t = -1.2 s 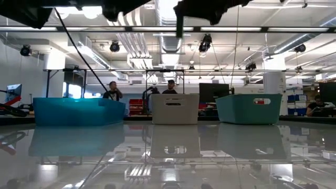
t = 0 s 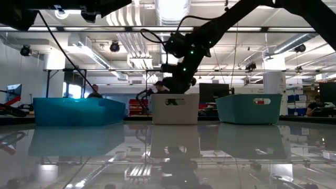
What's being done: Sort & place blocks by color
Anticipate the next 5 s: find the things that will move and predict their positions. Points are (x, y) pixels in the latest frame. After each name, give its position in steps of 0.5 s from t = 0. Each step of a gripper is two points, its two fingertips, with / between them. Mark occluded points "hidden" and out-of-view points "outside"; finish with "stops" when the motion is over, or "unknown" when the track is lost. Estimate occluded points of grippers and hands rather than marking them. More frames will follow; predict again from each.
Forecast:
robot's left gripper: outside outside outside outside outside (129, 0)/outside (129, 4)/outside (106, 41)/(104, 37) (92, 46)/(92, 45) (86, 50)/(86, 49) (84, 39)/(84, 39)
robot's right gripper: (169, 101)/(172, 99) (169, 101)/(172, 99) (169, 101)/(172, 99) (170, 102)/(173, 101) (170, 102)/(174, 100) (181, 72)/(184, 72) (192, 54)/(191, 57) (219, 62)/(218, 63) (235, 49)/(234, 50) (246, 52)/(245, 53) (252, 54)/(251, 55)

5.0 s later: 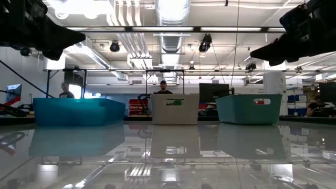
robot's left gripper: (84, 39)/(84, 39) (83, 38)/(83, 38) (83, 38)/(83, 38) (84, 40)/(83, 40) (84, 44)/(84, 44) (85, 48)/(85, 48) (85, 52)/(85, 52) (86, 56)/(86, 56) (86, 61)/(86, 61) (86, 69)/(86, 69) (85, 82)/(84, 82)
robot's right gripper: (252, 54)/(251, 55) (260, 51)/(259, 51) (264, 52)/(263, 53) (261, 56)/(260, 57) stops

